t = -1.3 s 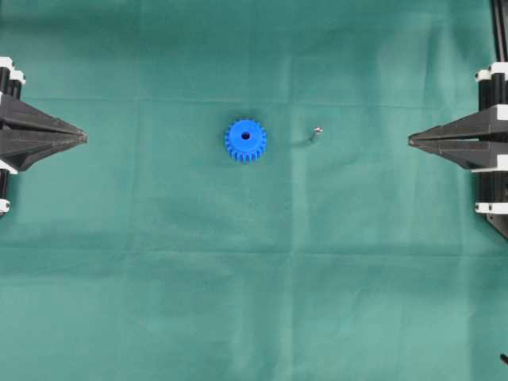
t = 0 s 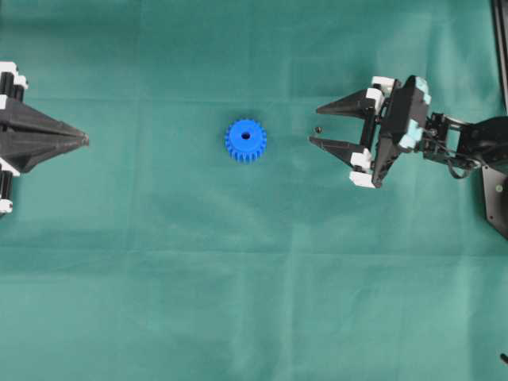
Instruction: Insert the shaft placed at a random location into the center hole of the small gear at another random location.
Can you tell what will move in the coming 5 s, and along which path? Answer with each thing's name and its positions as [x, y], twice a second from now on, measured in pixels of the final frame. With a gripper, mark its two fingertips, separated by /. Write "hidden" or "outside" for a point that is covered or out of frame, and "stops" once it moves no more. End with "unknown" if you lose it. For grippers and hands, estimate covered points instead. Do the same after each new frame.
small metal shaft: [315, 135] [315, 134] [315, 133] [319, 129] [315, 124] [279, 123] [244, 122] [242, 125] [240, 127] stops
robot's right gripper: [302, 138]/[314, 104] [300, 139]/[311, 109] [302, 130]/[306, 118] [304, 125]/[308, 113] [310, 120]/[314, 108] [259, 119]/[263, 107] [223, 117]/[226, 104] [223, 123]/[226, 111] [223, 122]/[226, 110] [226, 117]/[229, 104] [225, 127]/[228, 114]

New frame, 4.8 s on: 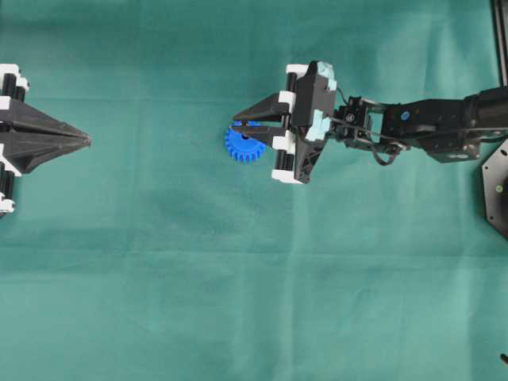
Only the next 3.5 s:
small metal shaft: [244, 128] [244, 131] [246, 136] stops
robot's right gripper: [225, 124]/[228, 110] [225, 127]/[228, 114] [227, 133]/[231, 120] [229, 133]/[232, 121] [226, 141]/[235, 112] [223, 137]/[235, 98] [232, 131]/[244, 88] [289, 138]/[299, 94]

